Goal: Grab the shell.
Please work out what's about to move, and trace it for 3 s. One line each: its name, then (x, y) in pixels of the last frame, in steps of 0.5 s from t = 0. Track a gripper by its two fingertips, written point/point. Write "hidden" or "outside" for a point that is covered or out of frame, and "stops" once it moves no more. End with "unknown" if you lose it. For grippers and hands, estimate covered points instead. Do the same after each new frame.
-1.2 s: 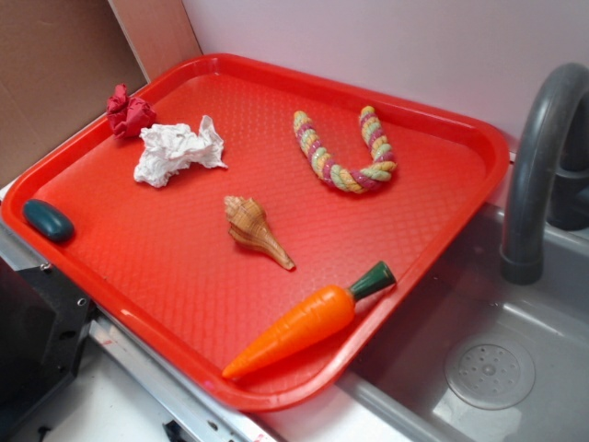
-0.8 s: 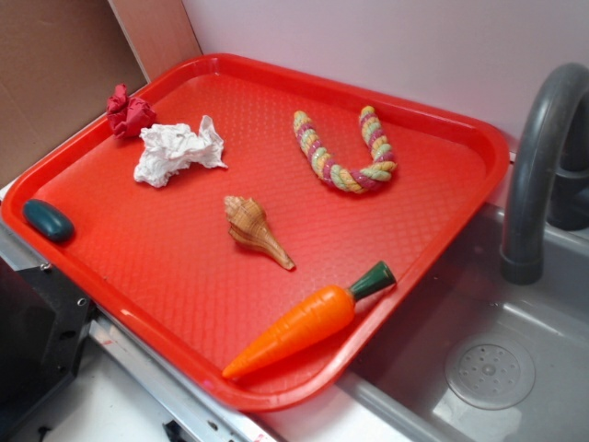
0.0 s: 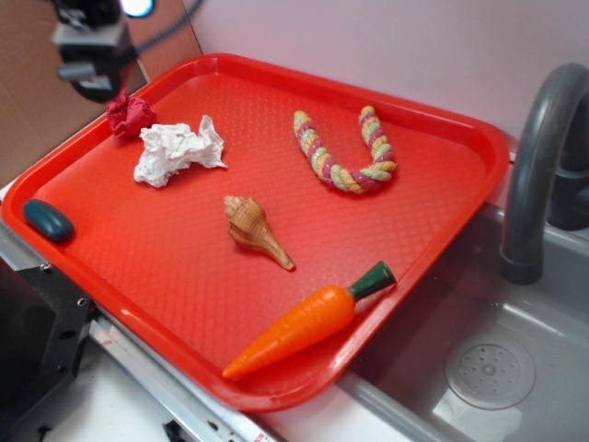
tan spiral seashell: (254, 229) (254, 229) (254, 229) (254, 229) (255, 230) (251, 226) (214, 105)
robot's right gripper: (154, 15)/(132, 76) (239, 86)/(205, 145) (261, 163)/(222, 206) (267, 197)/(222, 236) (271, 210)/(233, 251) (264, 209)/(241, 252) (208, 97)/(221, 138)

